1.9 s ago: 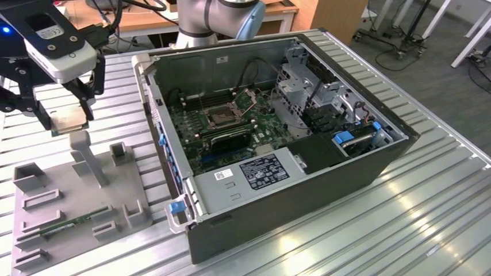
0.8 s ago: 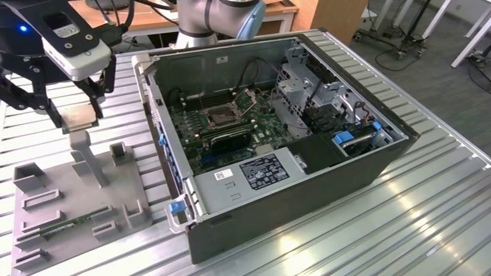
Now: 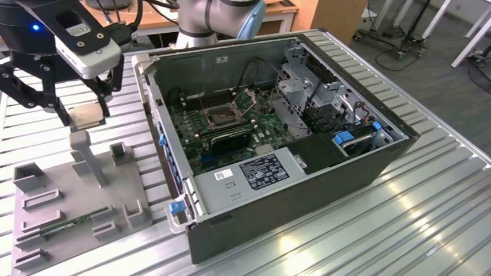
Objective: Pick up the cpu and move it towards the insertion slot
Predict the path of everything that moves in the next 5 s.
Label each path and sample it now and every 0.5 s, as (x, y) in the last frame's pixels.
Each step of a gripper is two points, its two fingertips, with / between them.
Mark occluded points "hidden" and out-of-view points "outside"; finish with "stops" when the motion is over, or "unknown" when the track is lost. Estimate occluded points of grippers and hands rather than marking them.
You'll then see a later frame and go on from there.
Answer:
square silver CPU chip: (87, 117) (91, 116) (96, 115) (101, 113) (105, 112) (109, 112) (113, 111) (117, 110) (121, 109) (126, 108) (130, 107)
gripper: (148, 155)/(120, 163) (152, 154)/(124, 162) (156, 153)/(128, 161) (160, 152)/(132, 160) (163, 151)/(136, 159) (167, 150)/(140, 158) (170, 149)/(143, 157) (173, 149)/(147, 156) (177, 148)/(150, 155) (180, 147)/(154, 154) (184, 146)/(158, 153)

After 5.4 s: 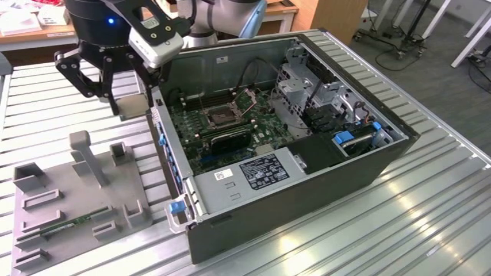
square silver CPU chip: (133, 107) (137, 106) (141, 105) (145, 104) (148, 103) (152, 103) (155, 102) (158, 101) (161, 101) (165, 100) (168, 99)
gripper: (186, 145)/(161, 153) (189, 144)/(164, 152) (193, 143)/(167, 151) (196, 143)/(171, 150) (198, 142)/(174, 149) (201, 141)/(177, 148) (204, 140)/(180, 147) (207, 140)/(183, 147) (210, 139)/(186, 146) (212, 138)/(188, 145) (215, 138)/(191, 144)

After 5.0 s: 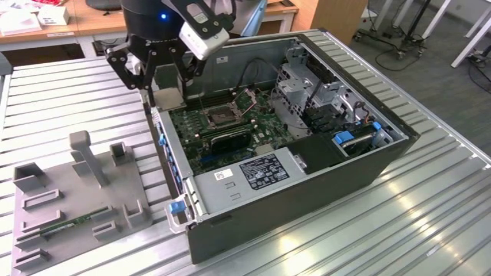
square silver CPU chip: (168, 99) (172, 99) (175, 98) (178, 97) (180, 96) (183, 96) (185, 96) (187, 95) (189, 95) (192, 95) (194, 94)
gripper: (215, 138)/(191, 144) (217, 137)/(194, 144) (220, 136)/(197, 143) (222, 136)/(199, 142) (224, 135)/(201, 142) (226, 135)/(203, 141) (228, 134)/(206, 141) (230, 134)/(208, 140) (232, 133)/(210, 139) (234, 133)/(212, 139) (236, 132)/(214, 138)

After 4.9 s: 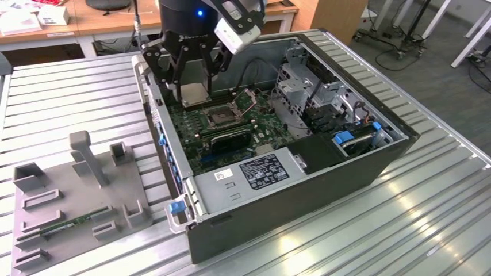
square silver CPU chip: (194, 94) (195, 94) (196, 94) (196, 94) (198, 93) (200, 93) (203, 92) (205, 92) (208, 91) (210, 91) (212, 91)
gripper: (236, 132)/(214, 138) (237, 132)/(215, 138) (237, 132)/(215, 138) (237, 132)/(215, 138) (238, 131)/(216, 138) (240, 131)/(218, 137) (242, 130)/(221, 137) (244, 130)/(223, 136) (246, 129)/(225, 135) (249, 129)/(228, 135) (251, 128)/(230, 134)

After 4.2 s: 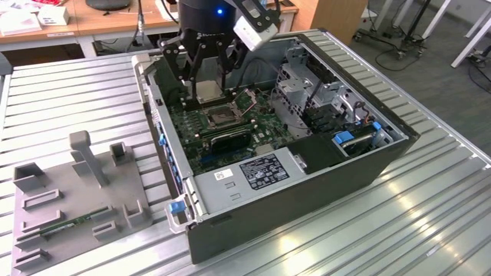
square silver CPU chip: (209, 91) (211, 91) (213, 91) (215, 90) (217, 90) (220, 89) (223, 88) (226, 88) (229, 87) (232, 87) (234, 86)
gripper: (247, 129)/(226, 135) (249, 128)/(228, 134) (252, 128)/(231, 134) (253, 127)/(232, 133) (254, 127)/(234, 133) (257, 126)/(236, 132) (259, 126)/(239, 132) (262, 125)/(242, 131) (265, 124)/(245, 130) (267, 124)/(247, 130) (268, 123)/(249, 129)

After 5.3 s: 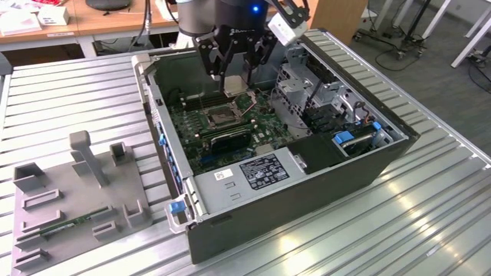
square silver CPU chip: (235, 86) (235, 86) (236, 86) (236, 86) (235, 84) (233, 82) (231, 80) (229, 77) (227, 74) (224, 71) (222, 69)
gripper: (269, 123)/(250, 129) (270, 123)/(251, 129) (270, 123)/(251, 128) (270, 123)/(251, 128) (270, 122)/(250, 128) (268, 120)/(249, 126) (265, 117)/(246, 123) (263, 114)/(244, 119) (260, 111)/(241, 116) (257, 107)/(238, 111) (254, 104)/(236, 109)

